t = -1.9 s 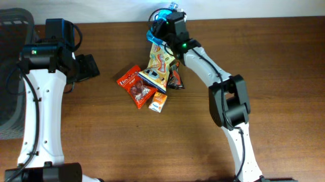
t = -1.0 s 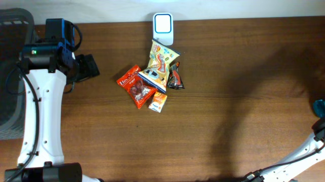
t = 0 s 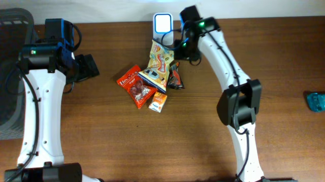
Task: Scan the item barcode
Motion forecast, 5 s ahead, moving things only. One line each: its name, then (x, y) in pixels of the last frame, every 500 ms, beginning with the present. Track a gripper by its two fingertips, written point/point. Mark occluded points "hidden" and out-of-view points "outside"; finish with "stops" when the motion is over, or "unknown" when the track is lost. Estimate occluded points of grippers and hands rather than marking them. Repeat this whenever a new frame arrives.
black and red snack packet: (176, 77) (169, 48) (165, 21) hidden (308, 70) (318, 87) stops
large yellow snack bag: (159, 66) (159, 65) (158, 65) (158, 65) (158, 65) (158, 65) (159, 65) (159, 65) (167, 73) (192, 92) (192, 92)
robot's right gripper: (175, 57)/(185, 58) (176, 74)/(177, 74) (166, 11)/(166, 11) (171, 17)/(171, 17) (280, 38)/(281, 38) (320, 80)/outside (203, 36)/(214, 38) (163, 62)/(165, 62) (172, 76)/(172, 76) (182, 85)/(195, 84) (167, 109)/(167, 109)

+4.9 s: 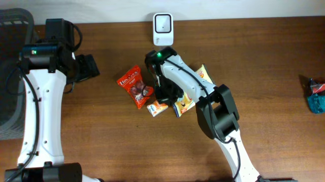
large yellow snack bag: (192, 92) (192, 92) (192, 92) (192, 92) (192, 92) (173, 93) (158, 94) (153, 95) (157, 97) (164, 99) (156, 99)
red candy bag: (137, 86) (129, 82) (129, 82) (126, 77) (124, 75) hidden hidden hidden (124, 75) hidden (124, 75)
small orange pack: (157, 106) (147, 110) (144, 108) (135, 103) (132, 101) (128, 102) (123, 103) (118, 104) stops
robot's left gripper: (63, 83)/(91, 72) (63, 83)/(91, 72) (63, 83)/(91, 72) (63, 83)/(91, 72) (148, 82)/(152, 81) (173, 96)/(173, 96) (143, 87)/(143, 87) (135, 88)/(135, 88) (125, 83)/(125, 83) (148, 97)/(148, 97) (135, 89)/(135, 89)
robot's right gripper: (169, 107)/(169, 107) (144, 99)/(144, 99) (151, 118)/(151, 118) (171, 63)/(174, 63) (224, 68)/(231, 68) (206, 87)/(206, 87) (180, 81)/(180, 81) (184, 89)/(184, 89) (168, 96)/(168, 96) (180, 95)/(180, 95) (168, 83)/(168, 83)

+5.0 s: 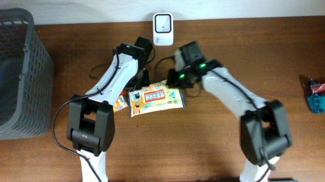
large yellow snack bag: (156, 99) (156, 99) (159, 99) (160, 99) (160, 100) (159, 97) (169, 67) (158, 56) (174, 52) (176, 61) (204, 54)
robot's left gripper: (135, 89)/(135, 89) (137, 92)/(137, 92) (136, 89)/(136, 89) (137, 106)/(137, 106) (88, 79)/(112, 70) (79, 81)/(102, 69) stops
robot's right gripper: (168, 83)/(168, 83) (173, 80)/(173, 80) (182, 99)/(182, 99) (176, 102)/(176, 102) (159, 91)/(173, 74) (158, 105)/(160, 89) (169, 67)/(169, 67) (158, 60)/(158, 60) (154, 11)/(154, 11) (171, 41)/(184, 48) (179, 59)/(179, 59)

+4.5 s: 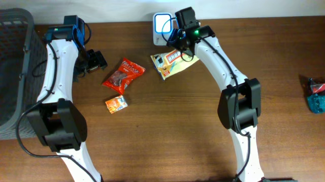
large yellow snack bag: (176, 61) (204, 54) (233, 47) (261, 39) (313, 84) (323, 93) stops
red candy bag: (123, 76) (123, 76) (123, 76) (123, 76) (123, 76) (124, 76) (125, 77) (125, 77) (156, 81) (179, 87) (183, 92)
robot's right gripper: (171, 41)/(184, 48) (179, 59)/(179, 59) (172, 36)/(172, 36) (266, 26)/(266, 26) outside (160, 52)/(175, 54) (136, 75)/(136, 75) (133, 66)/(149, 63) (148, 80)/(148, 80) (189, 81)/(191, 81) (177, 84)/(180, 84)

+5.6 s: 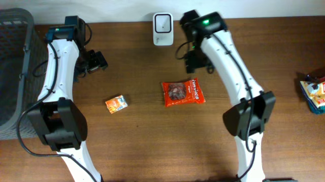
red candy bag: (183, 93) (183, 93) (153, 79) (144, 76) (168, 90) (170, 94) (171, 95) (171, 95) (213, 84) (212, 87) (197, 94)
robot's left gripper: (80, 81)/(103, 70) (145, 99)/(166, 95) (169, 98)/(169, 98) (121, 71)/(121, 71) (189, 97)/(196, 99) (160, 89)/(160, 89) (91, 66)/(113, 57) stops
robot's right gripper: (195, 72)/(220, 67) (261, 64)/(286, 74) (260, 64)/(285, 74) (260, 64)/(285, 74) (260, 64)/(285, 74) (260, 64)/(285, 74) (261, 57)/(285, 67) (181, 93)/(195, 95) (206, 73)/(206, 73) (199, 87)/(201, 87) (194, 96)/(203, 82)

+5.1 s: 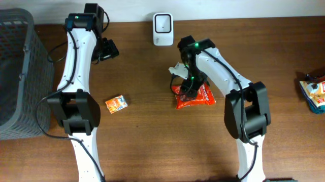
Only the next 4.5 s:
red candy bag: (194, 96) (171, 49) (167, 29) (287, 65) (322, 88) stops
robot's right gripper: (190, 96)/(198, 82) (177, 63)/(177, 63) (169, 26)/(170, 26) (297, 36)/(297, 36) (312, 69)/(321, 78) (145, 75)/(164, 77) (128, 91)/(150, 92) stops

